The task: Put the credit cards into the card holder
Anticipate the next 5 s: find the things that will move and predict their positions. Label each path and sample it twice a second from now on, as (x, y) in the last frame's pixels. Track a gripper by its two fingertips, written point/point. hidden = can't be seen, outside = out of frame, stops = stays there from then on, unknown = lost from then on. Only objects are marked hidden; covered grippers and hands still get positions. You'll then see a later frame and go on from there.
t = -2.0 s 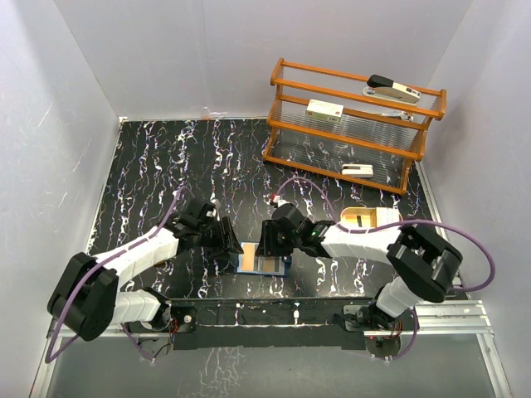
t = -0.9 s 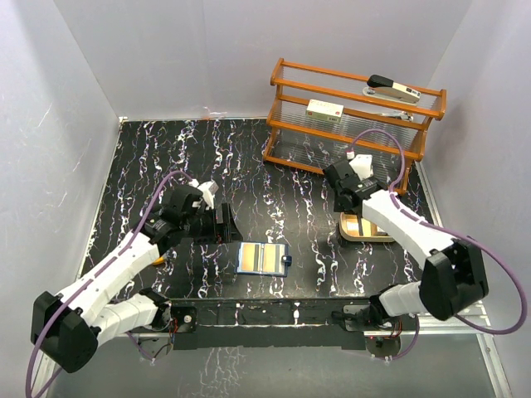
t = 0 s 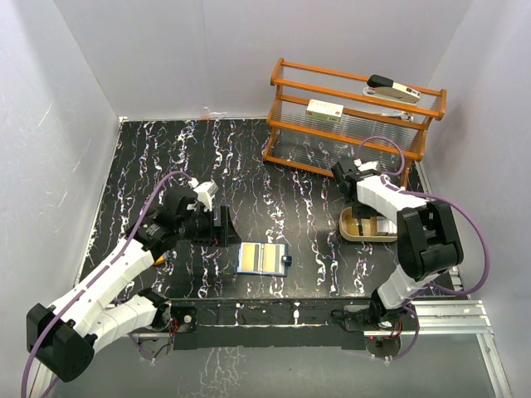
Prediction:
robot's right gripper: (372, 217)/(389, 216) (376, 216)/(389, 215) (377, 215)/(385, 215) (378, 212)/(383, 211) (376, 211)/(384, 211) (374, 213)/(384, 212) (378, 212)/(383, 212) (379, 212)/(382, 211) (376, 209)/(378, 209) (367, 208)/(369, 208) (349, 204)/(352, 204)

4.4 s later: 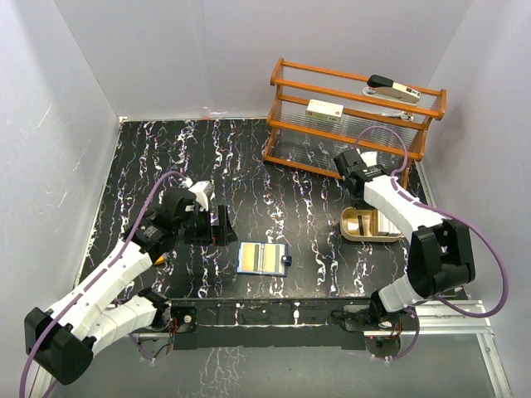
orange credit card: (374, 220) hidden hidden hidden (255, 239) (252, 243) (251, 246) (250, 253) stops
robot's left gripper: (211, 237)/(237, 237) (212, 236)/(237, 237) (226, 240)/(244, 238) (227, 251)/(238, 246) (243, 249)/(248, 241) (248, 239)/(248, 237) (248, 240)/(248, 240) (248, 249)/(249, 249) (248, 246)/(249, 246) (246, 252)/(247, 251) (246, 251)/(246, 251)
robot's right gripper: (370, 208)/(373, 208) (354, 208)/(356, 208) (309, 205)/(311, 205) (274, 239)/(276, 239) (263, 234)/(265, 233) (259, 233)/(260, 233) (267, 234)/(276, 234) (277, 240)/(295, 240) (277, 256)/(293, 255) (269, 250)/(281, 247) (273, 252)/(284, 250)

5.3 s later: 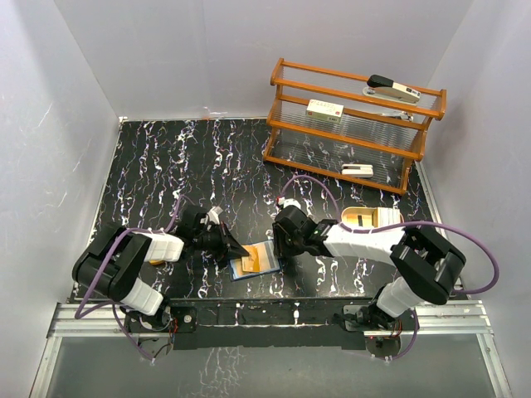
orange credit card: (251, 259) (252, 256) (253, 256) (253, 257) (252, 257) (252, 258) (255, 259) (258, 258) stops
robot's left gripper: (248, 254)/(248, 254) (248, 251)/(249, 250) (250, 251)/(250, 250) (250, 253)/(251, 252) (248, 253)/(253, 249) (242, 253)/(245, 251) (247, 254)/(248, 253) (251, 255)/(252, 254) (253, 254)/(254, 253) (251, 252)/(257, 248) (252, 248)/(257, 246)

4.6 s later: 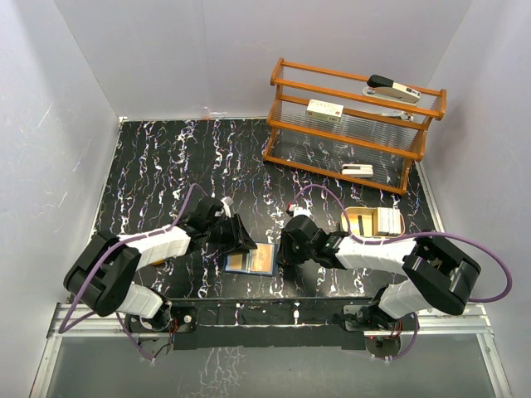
blue card holder: (251, 259) (251, 259) (251, 259) (251, 259) (251, 259) (252, 259) (252, 259) (252, 259) (252, 258) (259, 251) (260, 256)
robot's left gripper: (249, 250)/(256, 247) (253, 249)/(257, 247) (256, 249)/(258, 248) (247, 241)/(249, 241) (250, 251)/(251, 250) (256, 252)/(257, 252) (248, 249)/(255, 248) (223, 255)/(239, 250) (227, 253)/(242, 247) (245, 240)/(255, 234) (249, 243)/(257, 237)

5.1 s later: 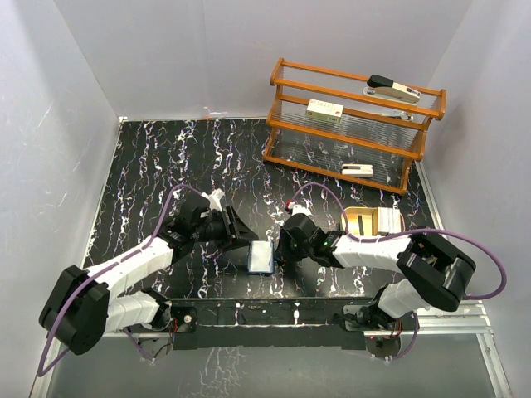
robot's left gripper: (249, 243)/(257, 237) (256, 248)/(258, 246) (255, 253)/(258, 251) (255, 253)/(258, 252) (255, 253)/(257, 252) (256, 253)/(258, 252) (245, 251)/(252, 247) (245, 254)/(252, 252) stops
robot's right gripper: (275, 255)/(279, 255) (275, 255)/(281, 254) (278, 255)/(282, 254) (282, 254)/(286, 253) (276, 253)/(279, 253) (268, 255)/(272, 255) (265, 254)/(269, 254) (265, 254)/(269, 254) (262, 252)/(267, 252) (266, 250)/(272, 250) (271, 250)/(276, 250)

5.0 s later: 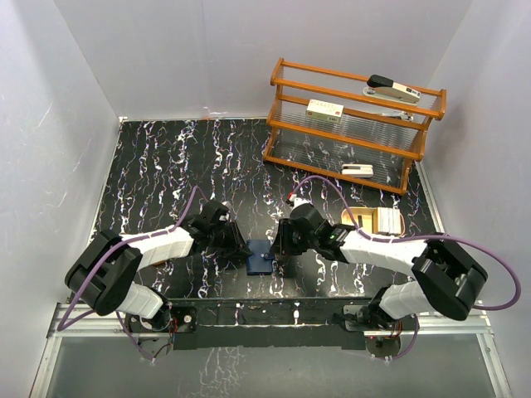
robot's right gripper: (271, 250)/(276, 250) (267, 255)/(272, 255) (267, 256)/(270, 256) (266, 251)/(271, 251) (265, 254)/(269, 254) (260, 253)/(264, 253) (260, 252)/(264, 252) (259, 249)/(262, 249) (266, 246)/(271, 245) (265, 252)/(270, 251) (262, 253)/(266, 252)

